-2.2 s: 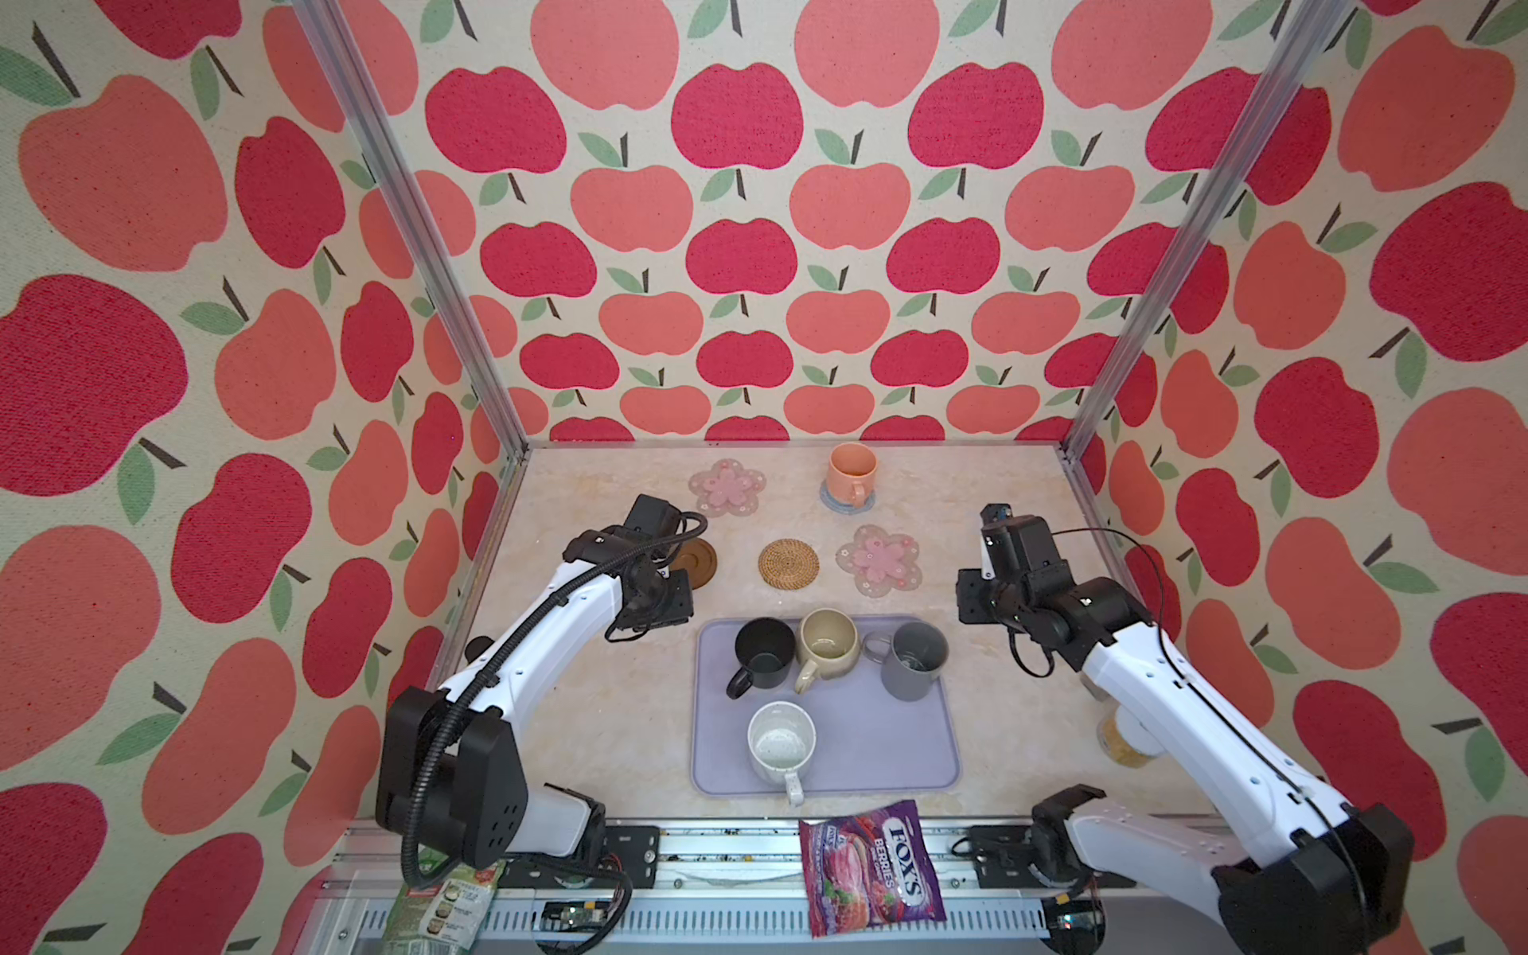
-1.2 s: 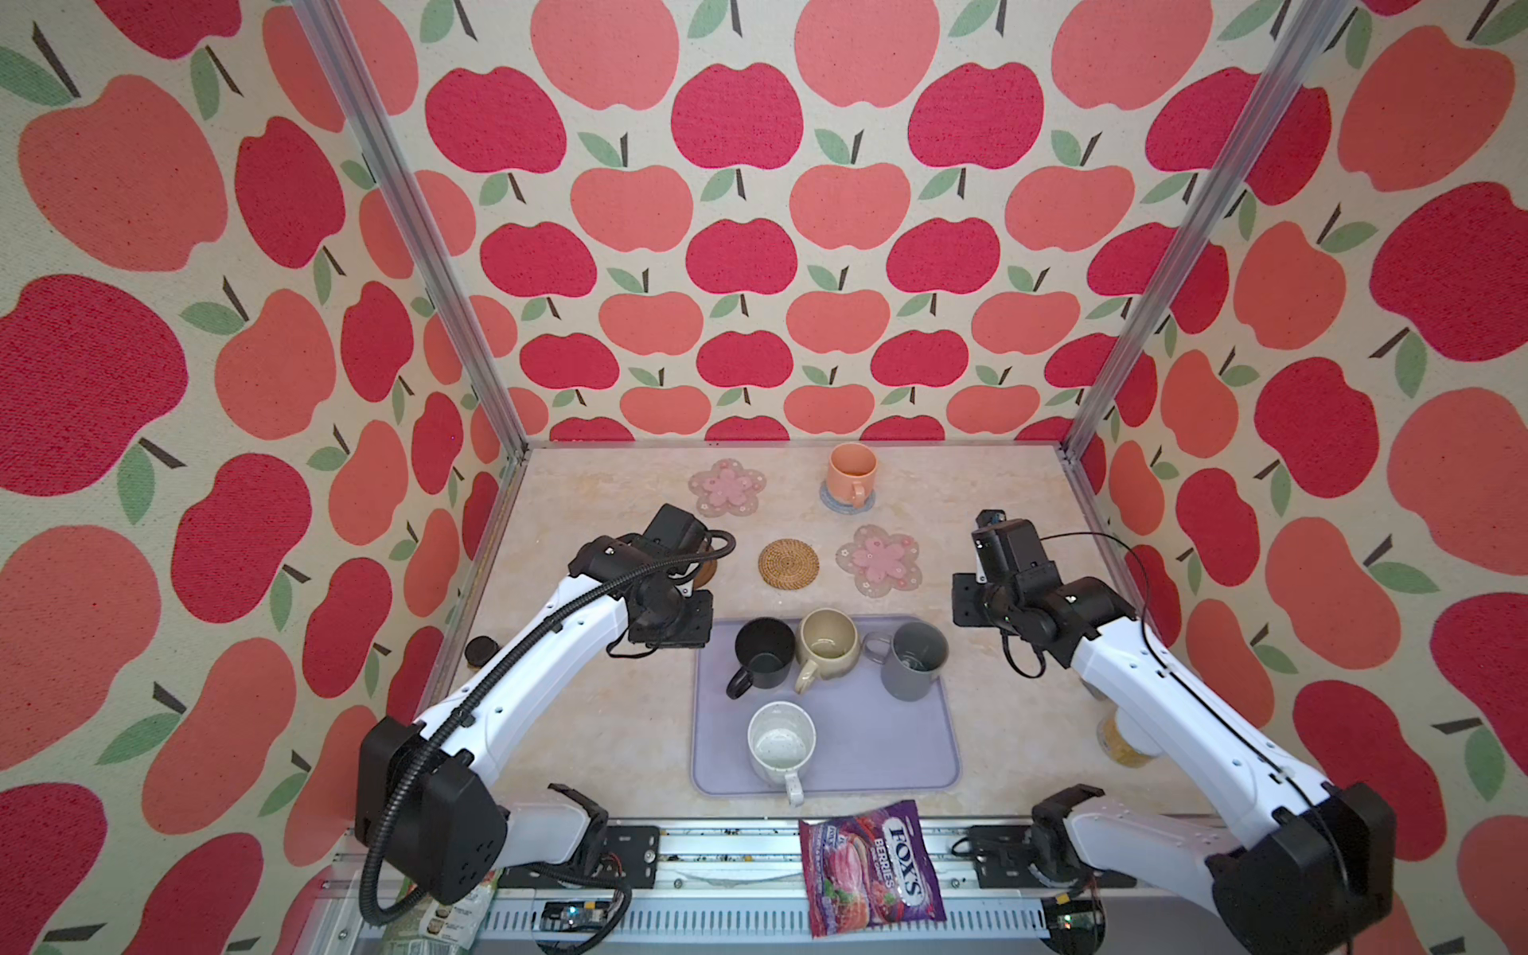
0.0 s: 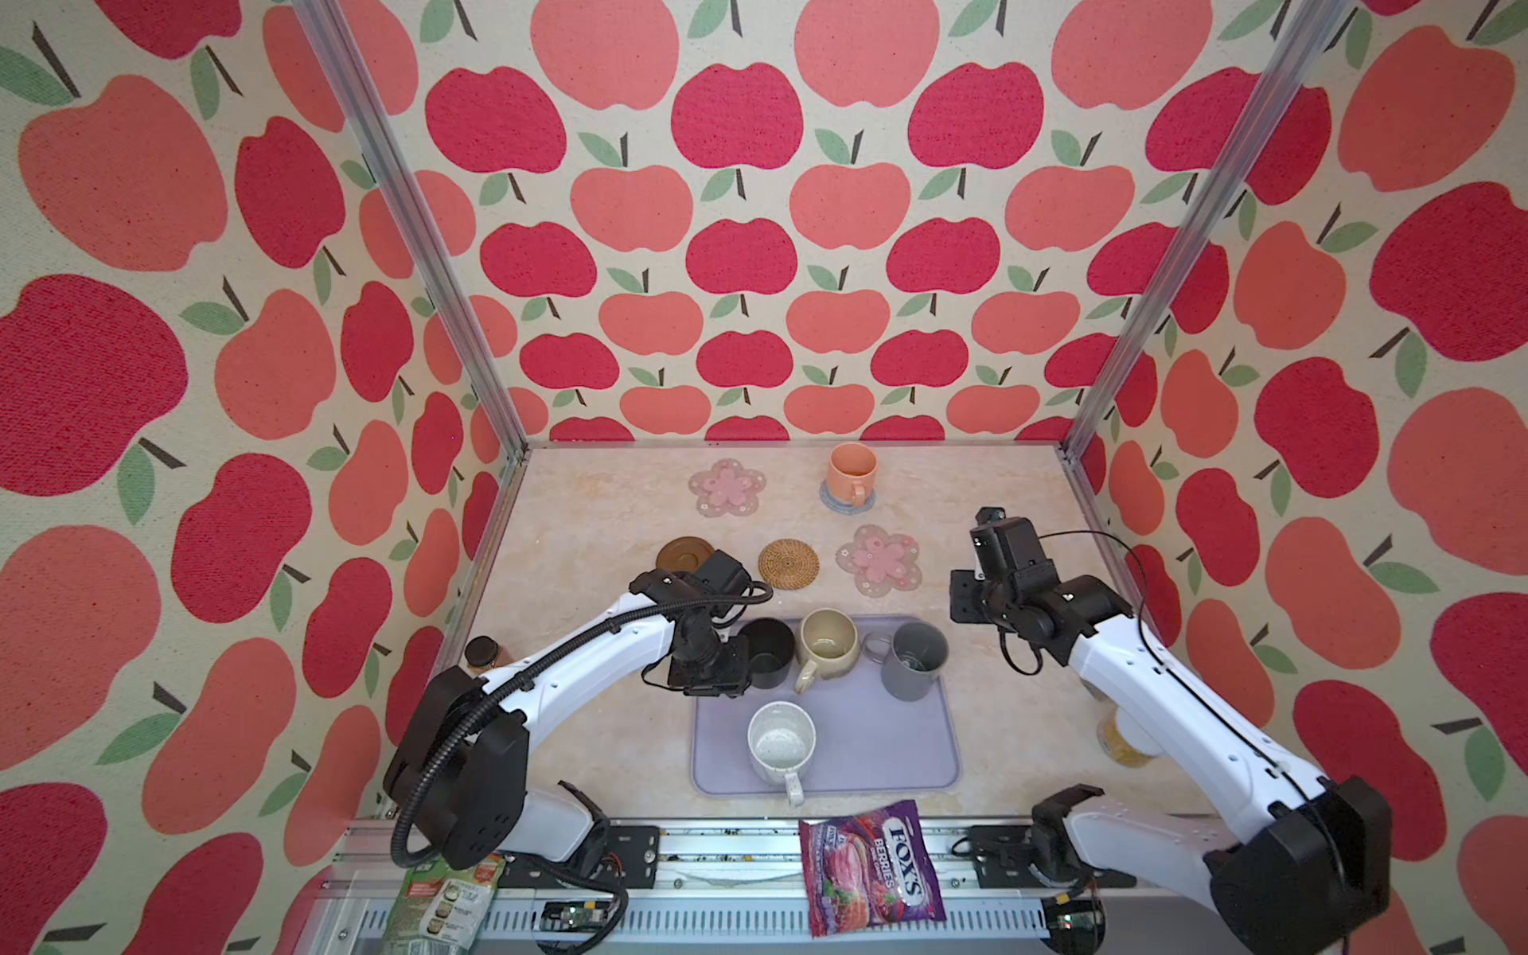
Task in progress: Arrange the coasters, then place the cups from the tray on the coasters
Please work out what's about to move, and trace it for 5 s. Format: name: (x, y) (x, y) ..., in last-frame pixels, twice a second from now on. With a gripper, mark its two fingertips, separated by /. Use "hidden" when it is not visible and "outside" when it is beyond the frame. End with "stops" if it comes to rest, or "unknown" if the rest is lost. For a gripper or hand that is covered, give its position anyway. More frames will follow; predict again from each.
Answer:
left gripper: (723, 678)/(740, 685) (709, 668)/(726, 676) (704, 658)/(721, 665) (705, 654)/(722, 661) (702, 660)/(719, 667) (698, 666)/(715, 673) (724, 656)/(741, 665) (783, 654)/(799, 665) (805, 656)/(821, 667) (812, 659)/(828, 671) (811, 667)/(828, 679)
right gripper: (957, 614)/(960, 587) (958, 614)/(961, 587) (961, 615)/(963, 588) (965, 619)/(967, 592) (972, 626)/(974, 599) (979, 632)/(981, 606) (981, 635)/(984, 609) (983, 637)/(986, 611) (989, 640)/(992, 614) (995, 644)/(998, 618) (1000, 649)/(1002, 623)

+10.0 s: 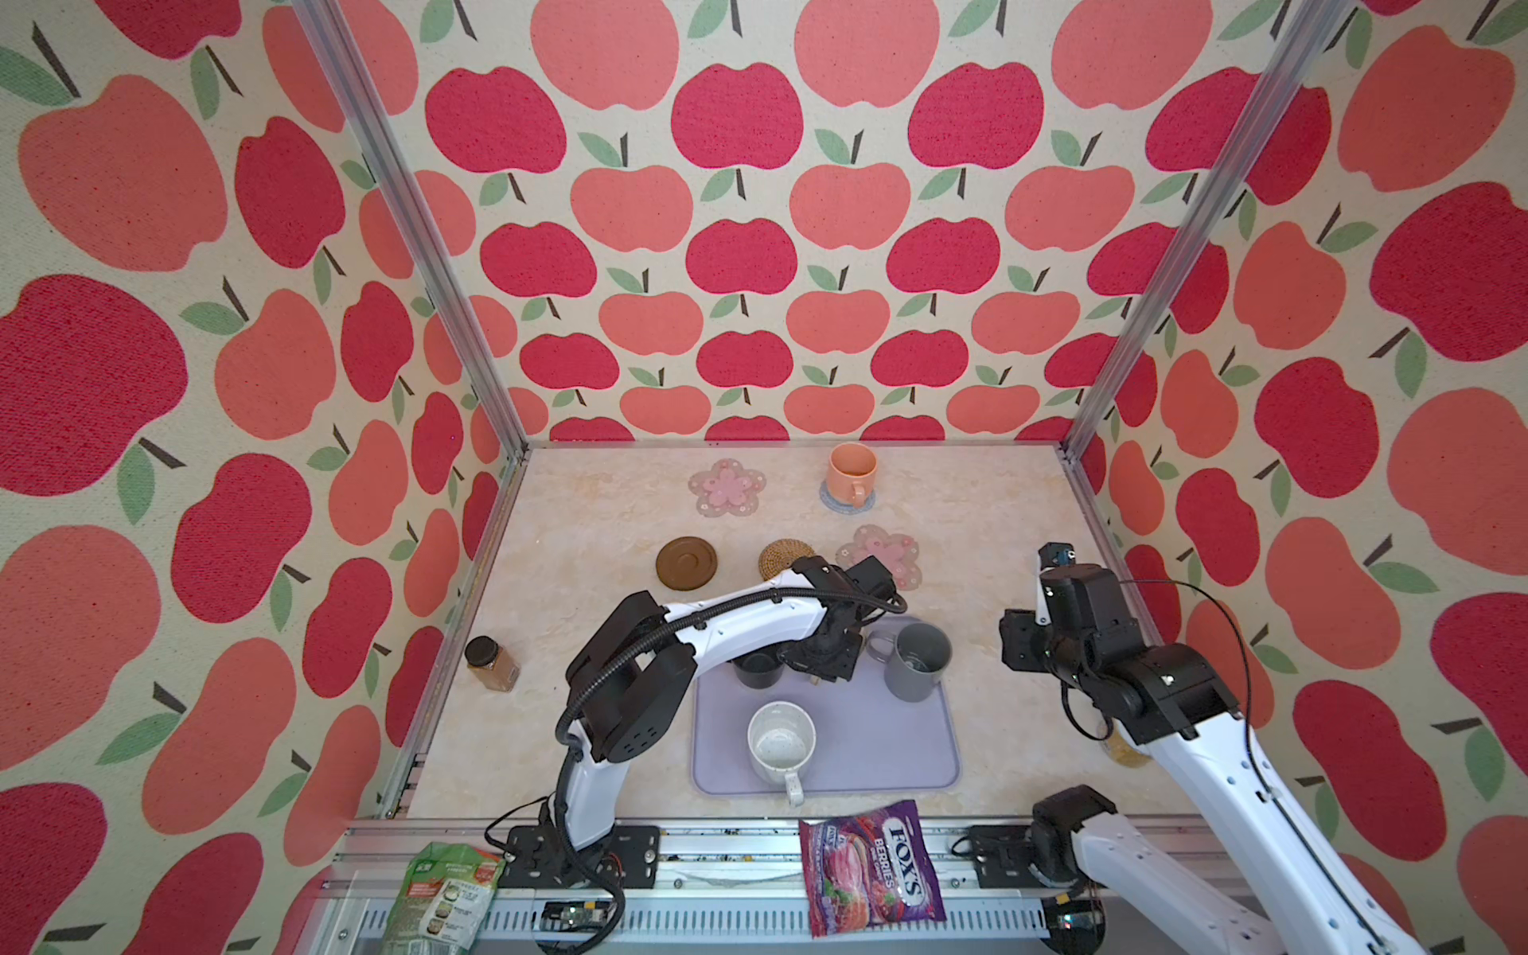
beige mug: (836, 635) (835, 629) (827, 597) (805, 560) (773, 518) (736, 484) (728, 470) stops
left gripper: (824, 661)/(836, 671) (825, 657)/(835, 664) (817, 630)/(826, 637) (793, 590)/(802, 594) (757, 542)/(766, 547) (727, 508)/(737, 511) (725, 491)/(734, 494) stops
right gripper: (1008, 659)/(1010, 633) (1007, 660)/(1009, 634) (1005, 652)/(1007, 626) (1001, 641)/(1004, 614) (996, 621)/(998, 594) (984, 593)/(986, 567) (973, 572)/(976, 546) (963, 559)/(966, 534) stops

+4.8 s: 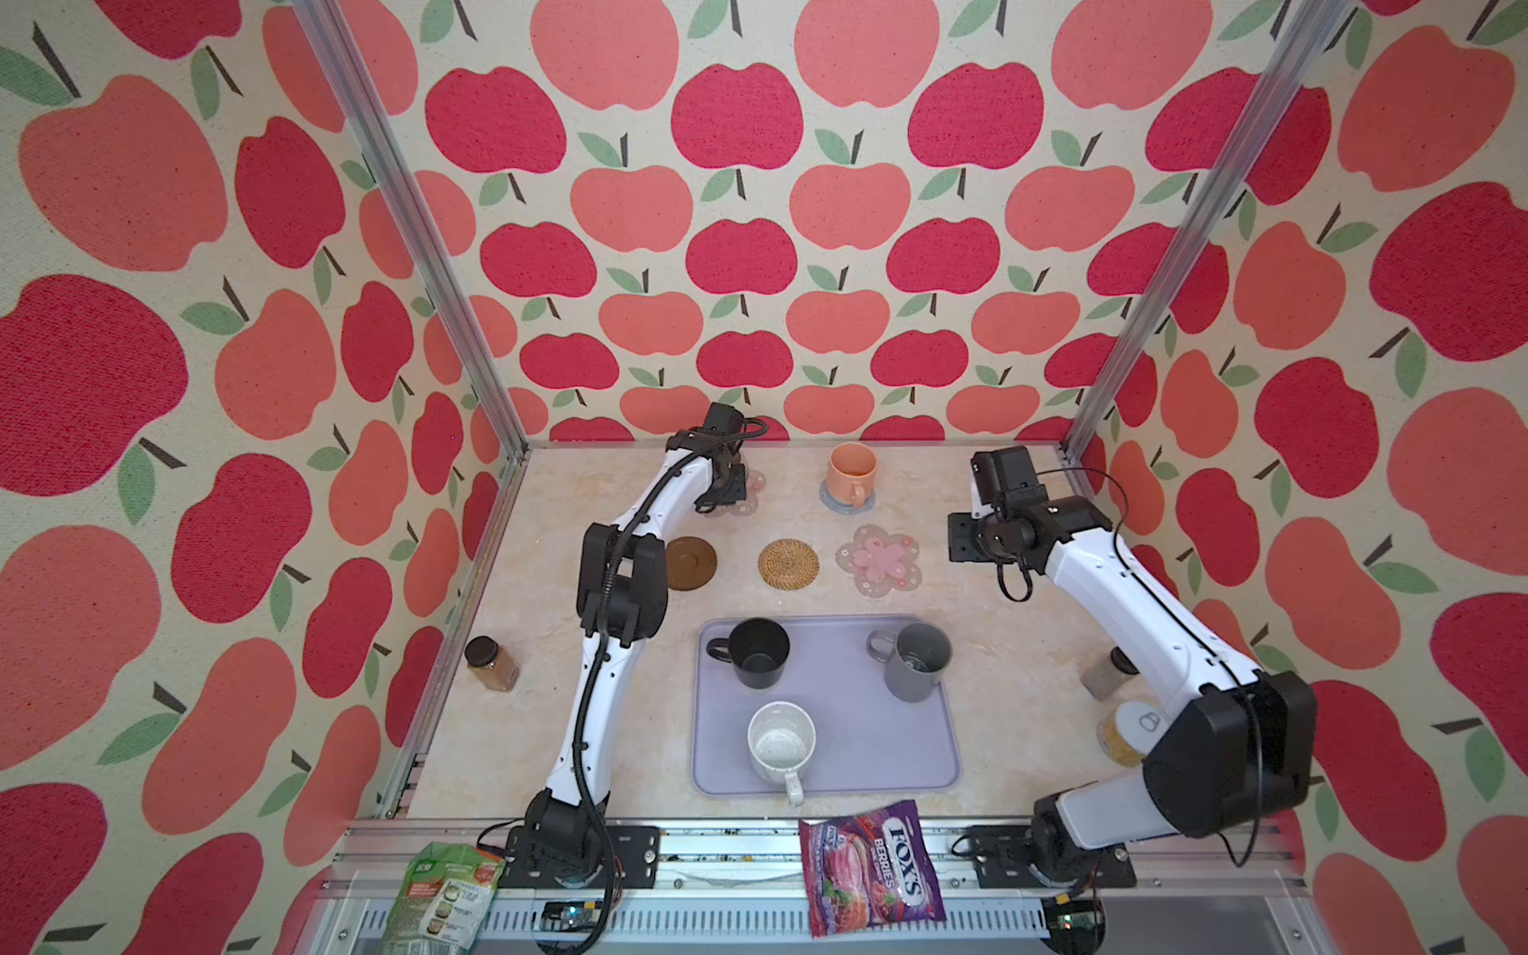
left gripper: (723, 492)/(733, 494) (723, 492)/(733, 494) (723, 492)/(733, 494) (725, 492)/(745, 494) (726, 489)/(747, 492) (719, 482)/(740, 485) (695, 499)/(716, 504) (679, 547)/(701, 552) (672, 589)/(694, 594) (680, 620)/(700, 625) (693, 630)/(711, 635)
right gripper: (955, 556)/(957, 532) (955, 556)/(957, 532) (955, 556)/(957, 532) (965, 558)/(967, 534) (974, 568)/(977, 542) (977, 573)/(979, 547) (981, 585)/(984, 559) (985, 612)/(987, 586) (980, 627)/(983, 601) stops

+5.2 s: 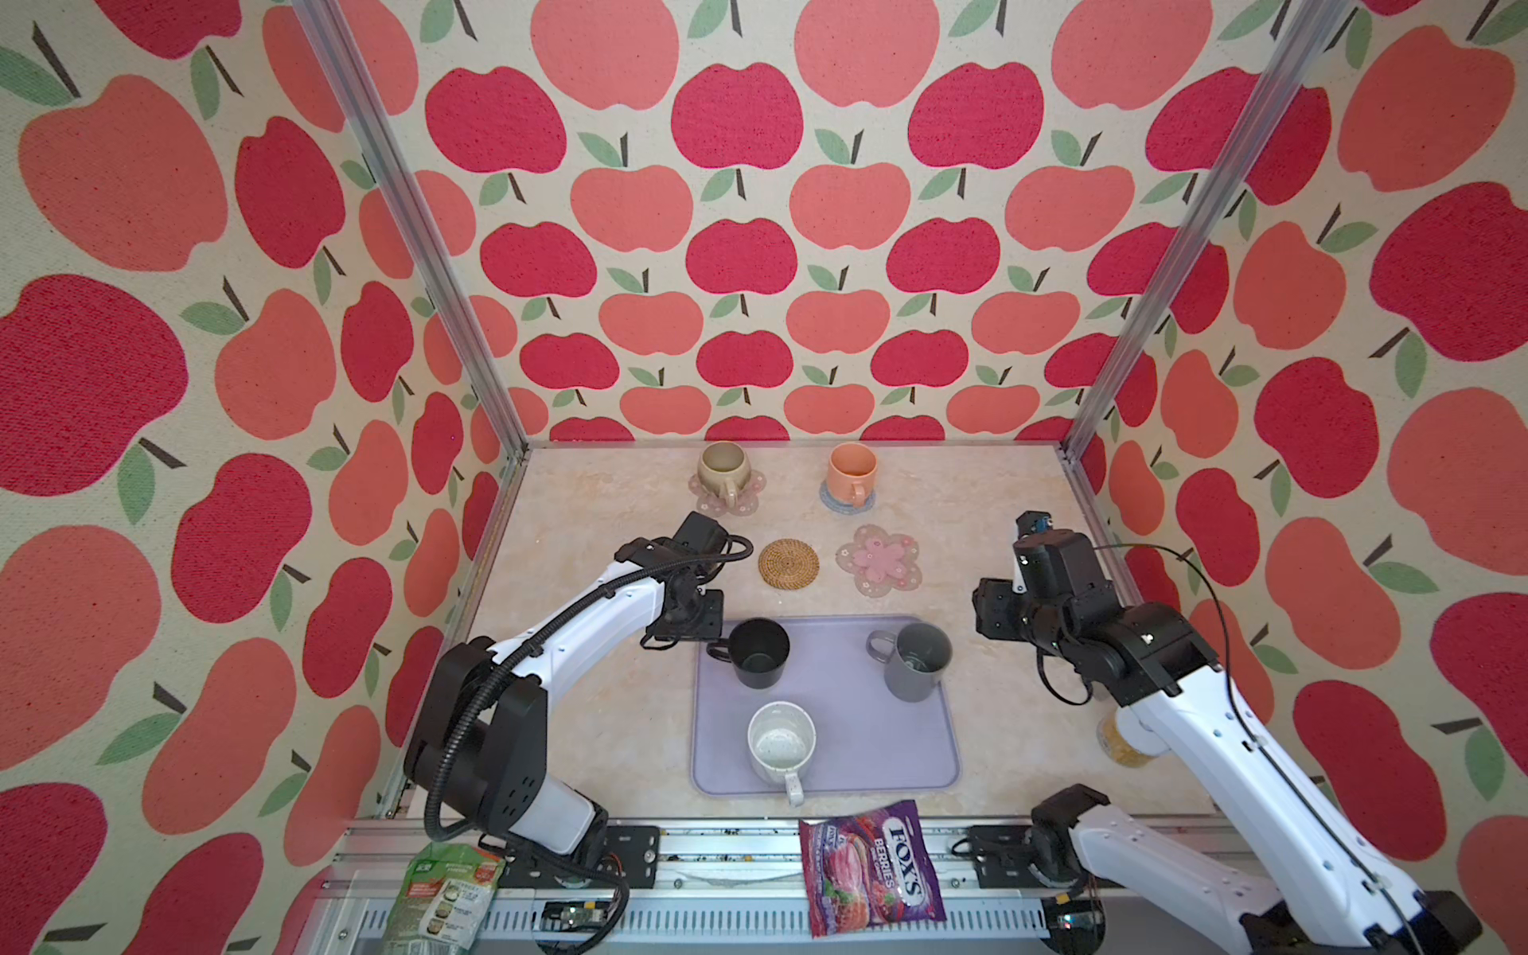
black mug: (755, 652) (755, 658) (758, 663) (761, 664) (763, 664) (767, 662) (765, 658) (762, 655) (760, 651) (755, 638) (731, 605)
left gripper: (700, 628)/(716, 633) (702, 649)/(719, 656) (704, 668)/(721, 675) (710, 678)/(726, 686) (719, 684)/(735, 696) (730, 688)/(748, 700) (739, 693)/(755, 704) (743, 693)/(755, 701) (745, 690)/(755, 697) (742, 678)/(752, 685) (721, 645)/(731, 651)

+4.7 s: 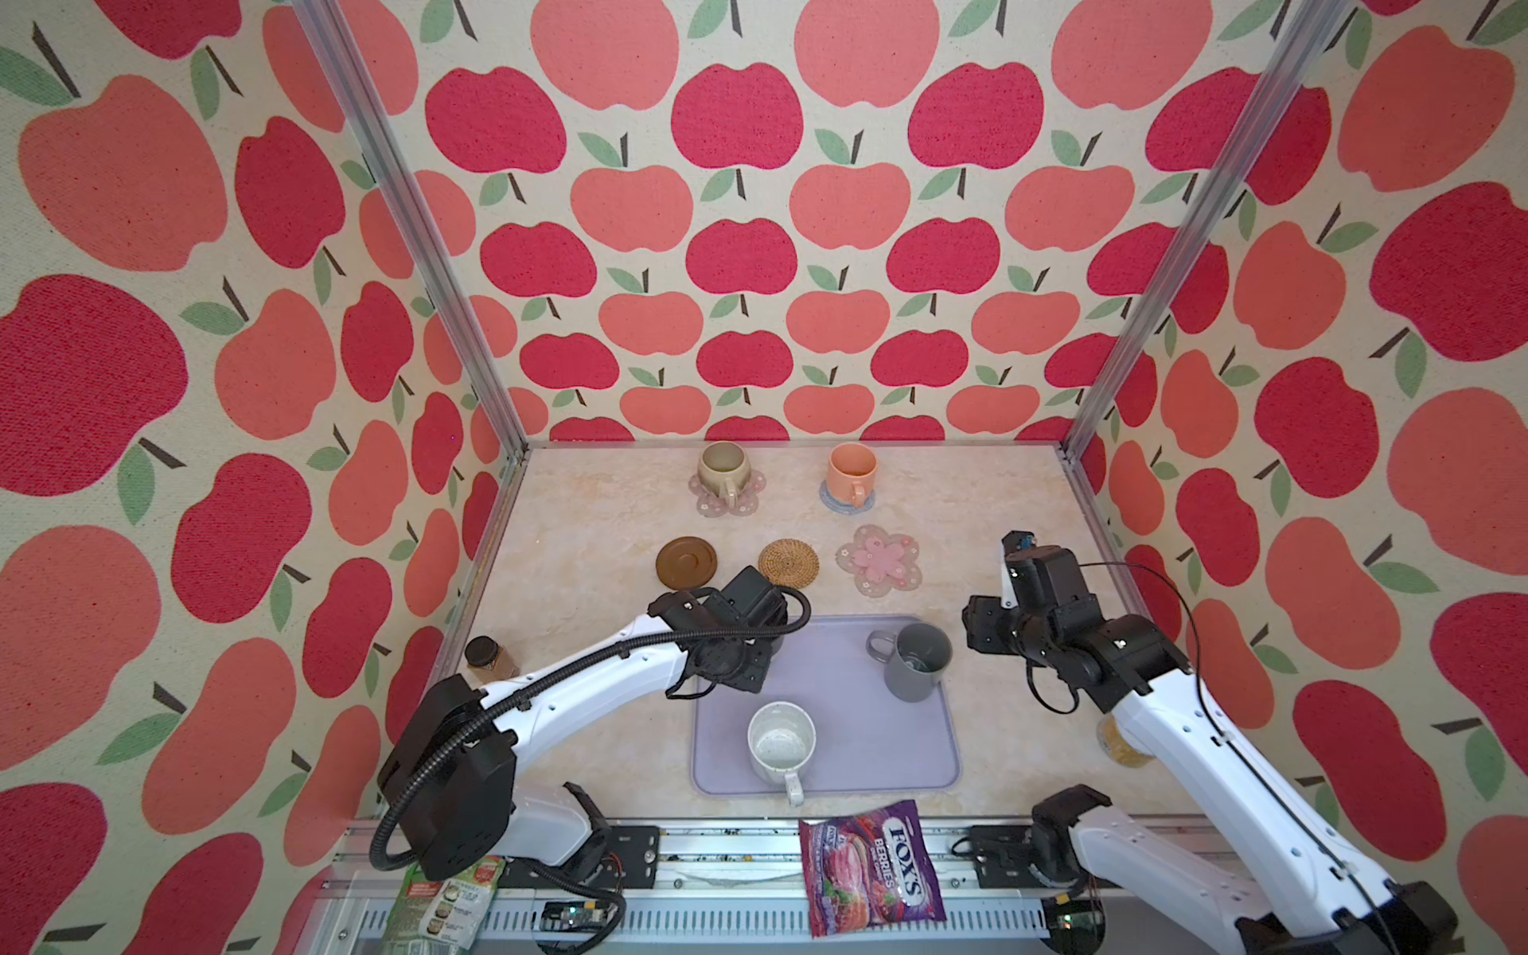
black mug: (752, 630) (718, 589) (690, 555) stops
left gripper: (740, 671)/(750, 678) (709, 628)/(718, 633) (684, 591)/(694, 596) (678, 573)/(687, 577) stops

